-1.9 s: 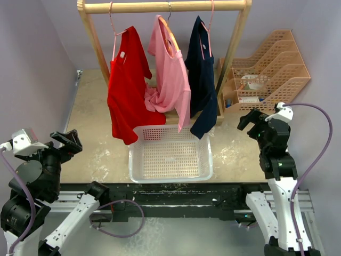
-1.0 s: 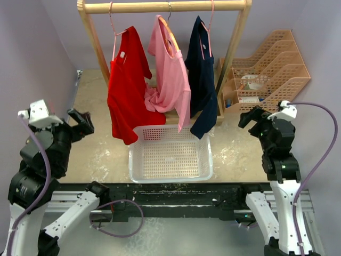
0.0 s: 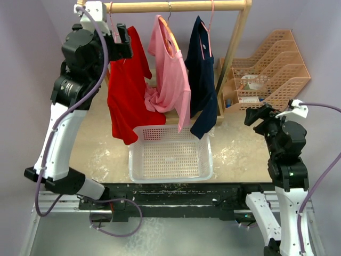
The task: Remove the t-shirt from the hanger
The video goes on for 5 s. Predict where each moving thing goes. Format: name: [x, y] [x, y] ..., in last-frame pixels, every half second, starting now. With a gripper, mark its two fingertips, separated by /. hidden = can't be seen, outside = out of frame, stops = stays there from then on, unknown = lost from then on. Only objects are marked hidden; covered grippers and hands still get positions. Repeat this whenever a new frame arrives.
red t-shirt: [131, 90] [131, 90] [131, 90] [133, 87] [131, 78] [123, 96] [117, 117] [110, 127] [111, 129] stops
pink wire hanger: [118, 44] [118, 44] [118, 44] [117, 43] [107, 37] [105, 59] [101, 87] [98, 104] [99, 109] stops
robot's left gripper: [102, 37]/[129, 38] [109, 41]/[133, 43] [112, 45]/[121, 45] [121, 44]/[121, 44] [110, 35]/[110, 35] [103, 60]/[103, 60] [102, 87]/[102, 87] [99, 103]/[99, 103] [99, 110]/[99, 110] [100, 111]/[100, 111] [102, 109]/[102, 109]
robot's right gripper: [248, 108]/[265, 115] [250, 108]/[266, 114] [248, 109]/[264, 115] [244, 111]/[260, 116] [243, 111]/[258, 115] [240, 105]/[255, 109] [241, 74]/[257, 72] [178, 61]/[192, 51] [124, 89]/[138, 76] [118, 95]/[132, 84] [112, 98]/[127, 88]

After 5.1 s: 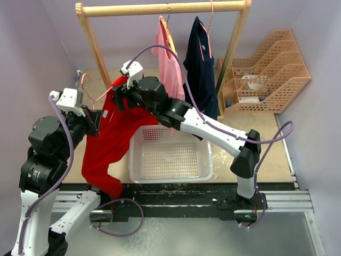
red t-shirt: [112, 131] [112, 131] [114, 129] [124, 124] [129, 123] [127, 134] [130, 136] [131, 138] stops
pink wire hanger: [101, 110] [102, 110] [105, 109] [111, 104] [113, 102] [105, 86] [110, 64] [113, 41] [115, 33] [116, 34] [116, 49]
robot's left gripper: [103, 110]/[103, 110] [105, 111]/[105, 111] [104, 112]/[104, 112] [108, 115]/[108, 115] [110, 117]/[110, 117] [103, 97]/[103, 97] [108, 68]/[108, 68] [111, 40]/[111, 40] [114, 30]/[114, 30] [115, 35]/[115, 35] [109, 42]/[119, 43]
robot's right gripper: [112, 98]/[127, 88] [117, 91]/[126, 85] [128, 86]/[128, 86] [149, 59]/[149, 59] [153, 60]/[153, 60] [136, 85]/[136, 85] [134, 99]/[134, 99] [131, 105]/[131, 105] [130, 109]/[130, 109] [129, 116]/[129, 116] [128, 116]/[128, 116]

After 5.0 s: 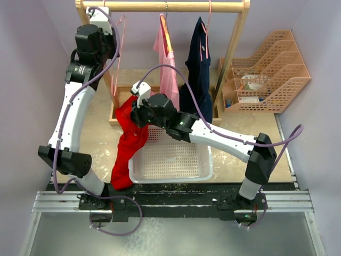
red t-shirt: [130, 139] [130, 139] [144, 130] [161, 120] [187, 105] [206, 104] [184, 116] [159, 133] [174, 148] [172, 155] [170, 157]
robot's left gripper: [111, 43]/[118, 43] [92, 45]/[116, 46] [61, 56]/[90, 55] [67, 61]/[95, 60] [70, 63]/[97, 62] [72, 63]/[99, 63] [77, 69]/[103, 69] [82, 72]/[107, 72] [91, 72]/[115, 73] [102, 69]/[124, 72] [113, 51]/[133, 56]
robot's right gripper: [128, 116]/[128, 116] [127, 116]/[127, 116] [143, 94]/[143, 94] [162, 56]/[162, 56] [185, 34]/[185, 34] [220, 23]/[220, 23] [158, 46]/[158, 46] [157, 88]/[157, 88] [192, 112]/[192, 112] [169, 135]/[170, 134] [162, 143]/[175, 133]

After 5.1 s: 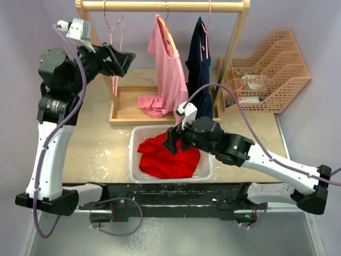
pink t-shirt: [168, 81] [168, 81] [168, 81] [168, 80] [166, 80] [159, 78] [158, 71] [160, 71] [161, 71] [160, 68] [155, 66]
orange hanger with metal hook: [168, 38] [168, 38] [167, 38] [167, 38] [166, 38] [162, 36] [161, 35] [162, 35] [162, 34] [161, 33] [154, 31]
robot's left gripper: [114, 48]/[134, 54] [148, 26]/[172, 33] [150, 31]/[174, 34] [147, 28]/[172, 30] [148, 28]/[172, 30] [146, 28]/[165, 29] [153, 28]/[164, 28] [156, 26]/[166, 27] [162, 28]/[165, 28] [163, 26]/[164, 27] [154, 20]/[155, 20]

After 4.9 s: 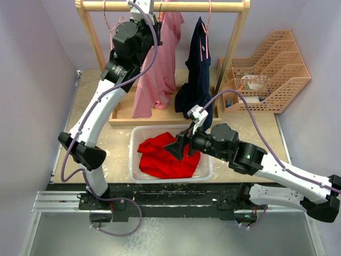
pink t-shirt: [157, 63] [149, 74] [140, 89] [138, 101] [141, 108] [143, 110] [144, 111] [143, 111] stops
orange hanger with metal hook: [157, 28] [147, 41] [138, 58] [136, 69] [144, 77] [148, 80] [149, 82] [148, 81] [146, 81] [146, 83] [146, 84]
robot's left gripper: [159, 22]/[160, 22] [147, 33]/[148, 33] [139, 53]/[140, 53] [136, 66]/[137, 66] [146, 73]/[147, 73] [151, 77]/[152, 78] [151, 78]/[152, 78] [149, 78]/[150, 78] [147, 77]/[148, 78] [146, 79]/[147, 79] [146, 80]/[147, 81]
robot's right gripper: [164, 147]/[175, 136] [164, 145]/[176, 135] [161, 111]/[177, 102] [137, 114]/[150, 96] [134, 111]/[147, 91] [131, 105]/[138, 94] [138, 95]/[138, 95] [164, 77]/[172, 74] [158, 77]/[170, 74] [152, 81]/[166, 78] [150, 79]/[163, 77]

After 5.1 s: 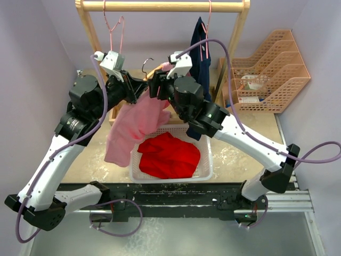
pink t-shirt: [142, 113] [143, 112] [148, 109] [147, 112] [142, 116] [147, 111] [143, 117] [143, 118] [147, 120] [149, 123] [152, 130]
orange hanger with metal hook: [146, 85] [146, 86] [145, 89] [143, 94] [140, 96] [142, 95] [145, 94] [148, 84] [157, 70] [153, 58] [147, 53]
robot's left gripper: [147, 81]/[148, 81] [147, 82]/[148, 82] [145, 87]/[146, 87] [141, 94]/[141, 94] [137, 97]/[138, 97] [140, 99]/[140, 99] [139, 99]/[140, 99] [138, 93]/[139, 93] [152, 70]/[153, 70] [147, 51]/[148, 51] [145, 43]/[146, 43]
robot's right gripper: [149, 79]/[163, 77] [164, 82]/[164, 82] [195, 48]/[195, 48] [186, 60]/[186, 60] [185, 71]/[185, 71] [194, 58]/[194, 58] [190, 74]/[190, 74] [187, 78]/[187, 78] [163, 96]/[163, 96] [161, 130]/[161, 130] [169, 160]/[169, 160]

